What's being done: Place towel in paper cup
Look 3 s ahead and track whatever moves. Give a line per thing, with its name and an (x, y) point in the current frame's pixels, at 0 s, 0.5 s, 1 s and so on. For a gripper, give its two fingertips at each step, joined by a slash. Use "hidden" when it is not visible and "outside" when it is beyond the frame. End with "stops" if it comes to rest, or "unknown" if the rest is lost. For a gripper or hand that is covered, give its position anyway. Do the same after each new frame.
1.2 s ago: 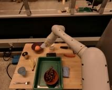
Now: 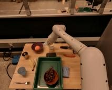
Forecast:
small light blue towel: (46, 44) (47, 44) (48, 43) (48, 43) (48, 43) (48, 43) (50, 44)
robot's right gripper: (48, 45)/(47, 45) (49, 45)/(48, 45) (50, 45)/(49, 44) (50, 45)/(49, 44) (51, 46)/(48, 43) (54, 47)/(46, 41) (54, 47)/(46, 41)

